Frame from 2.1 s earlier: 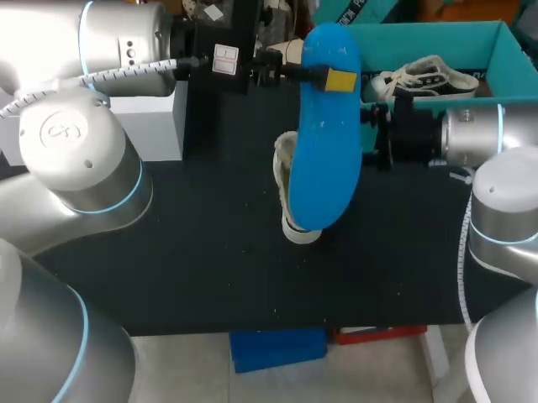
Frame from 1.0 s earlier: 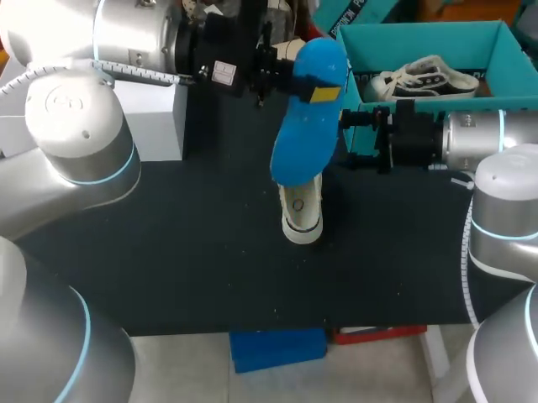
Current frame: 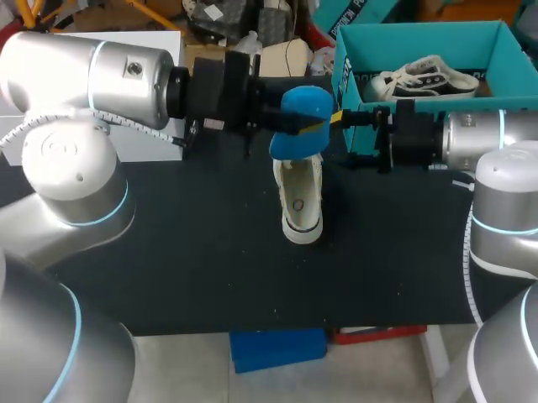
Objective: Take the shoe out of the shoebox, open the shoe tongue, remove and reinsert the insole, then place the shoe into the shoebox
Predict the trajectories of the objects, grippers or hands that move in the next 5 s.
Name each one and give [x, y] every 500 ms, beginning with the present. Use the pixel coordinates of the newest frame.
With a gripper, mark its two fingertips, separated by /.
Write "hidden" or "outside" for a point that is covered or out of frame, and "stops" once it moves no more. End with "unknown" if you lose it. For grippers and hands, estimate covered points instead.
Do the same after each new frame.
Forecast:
blue and white insole: [303, 123] [296, 134] [288, 148] [279, 171] [287, 178] [293, 184] [298, 189] [295, 177] [293, 173] stops
robot's left gripper: [329, 104]/[329, 111] [320, 125]/[320, 132] [307, 141]/[306, 148] [291, 187]/[291, 192] [290, 189]/[289, 194] [309, 223]/[309, 227] [310, 227]/[311, 229] [307, 210]/[307, 213] [307, 203]/[307, 206] stops
robot's right gripper: [323, 124]/[330, 155] [323, 124]/[329, 155] [323, 124]/[330, 155] [323, 124]/[330, 155] [323, 124]/[330, 155] [323, 124]/[330, 155] [323, 124]/[330, 155] [323, 124]/[329, 155] [323, 124]/[329, 155] [311, 135]/[314, 164] [293, 152]/[294, 167]

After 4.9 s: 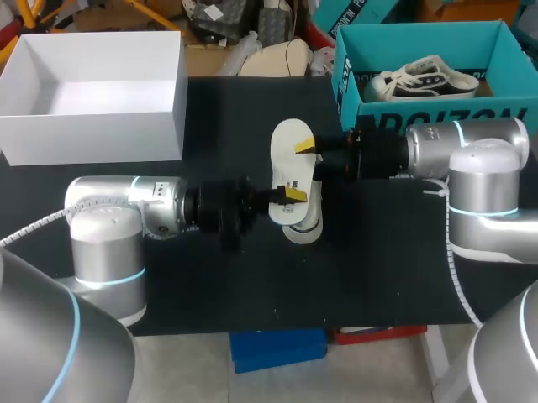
robot's left gripper: [306, 203]/[306, 206] [306, 203]/[306, 206] [306, 204]/[306, 206] [282, 195]/[279, 212] [260, 185]/[244, 209] [275, 162]/[246, 188] [287, 161]/[247, 183] [296, 168]/[251, 186] [301, 175]/[250, 186] [312, 187]/[261, 196] [322, 185]/[272, 190]
robot's right gripper: [294, 151]/[296, 170] [289, 162]/[290, 170] [287, 167]/[287, 169] stops

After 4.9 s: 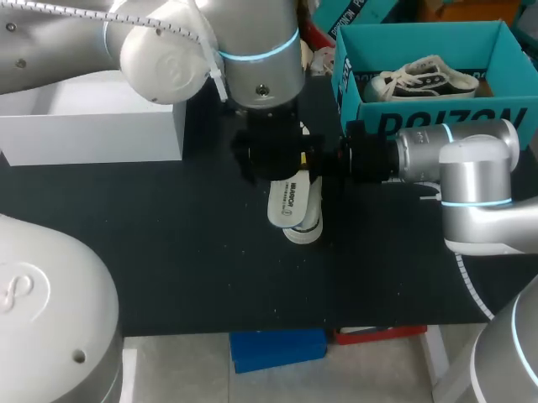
robot's left gripper: [322, 186]/[271, 192] [322, 168]/[273, 173] [318, 130]/[270, 135] [314, 108]/[270, 112] [317, 104]/[273, 108] [323, 130]/[276, 135] [325, 169]/[275, 173] [328, 180]/[276, 185] [324, 172]/[274, 181] [307, 166]/[263, 183] [297, 161]/[260, 188]

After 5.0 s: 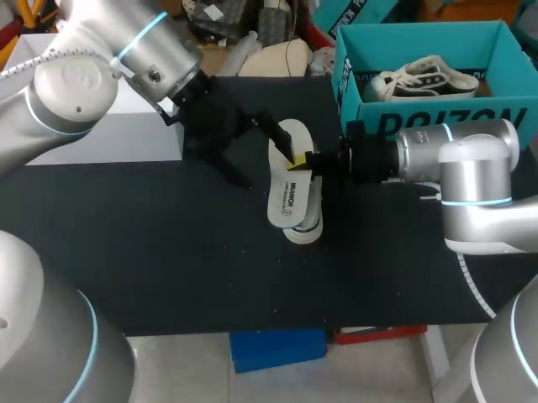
blue and white insole: [290, 172] [290, 172] [290, 172] [290, 172] [290, 172] [290, 172] [290, 172] [290, 172] [292, 174] [289, 179] [281, 186]
robot's left gripper: [297, 161]/[260, 188] [301, 156]/[269, 183] [275, 167]/[256, 198] [265, 178]/[252, 208] [263, 175]/[255, 205] [255, 182]/[255, 206] [273, 176]/[272, 200] [287, 180]/[286, 190] [294, 184]/[294, 186] [294, 193]/[294, 194] [281, 201]/[280, 203]
robot's right gripper: [287, 167]/[287, 169] [287, 167]/[287, 169] [287, 167]/[287, 169] [287, 167]/[287, 169] [287, 167]/[287, 169] [287, 167]/[287, 169] [287, 167]/[287, 169] [287, 167]/[287, 169] [287, 168]/[288, 169] [299, 160]/[304, 177] [330, 163]/[342, 182]

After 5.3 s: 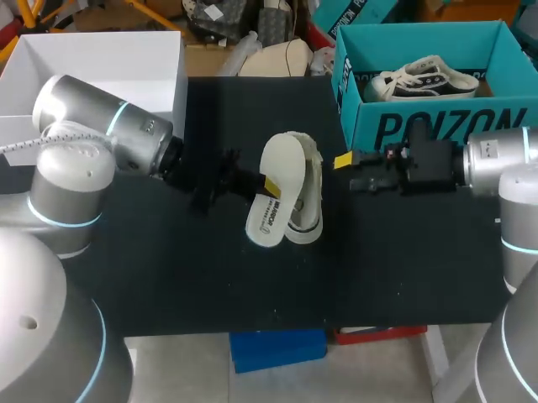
blue and white insole: [277, 190] [278, 201] [279, 214] [279, 227] [274, 231] [283, 223] [291, 215] [293, 208] [296, 204] stops
robot's left gripper: [279, 199]/[278, 201] [279, 205]/[277, 207] [281, 219]/[279, 221] [282, 229]/[280, 231] [277, 234]/[275, 236] [288, 230]/[286, 232] [295, 218]/[293, 219] [300, 208]/[298, 209] [303, 202]/[301, 204] [312, 197]/[293, 212] [306, 210]/[291, 221]
robot's right gripper: [335, 164]/[349, 183] [342, 174]/[361, 192] [360, 186]/[379, 204] stops

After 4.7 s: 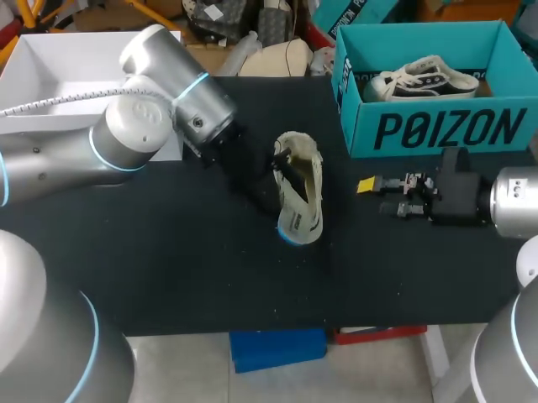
blue and white insole: [297, 203] [299, 203] [299, 197] [300, 192] stops
robot's left gripper: [312, 197]/[289, 216] [299, 220]/[291, 225] [297, 217]/[295, 218] [300, 203]/[298, 204] [301, 203]/[300, 204] [303, 215]/[302, 216] [312, 211]/[293, 218] [304, 207]/[298, 209] [297, 211]/[297, 211] [298, 219]/[298, 219] [301, 220]/[301, 220]

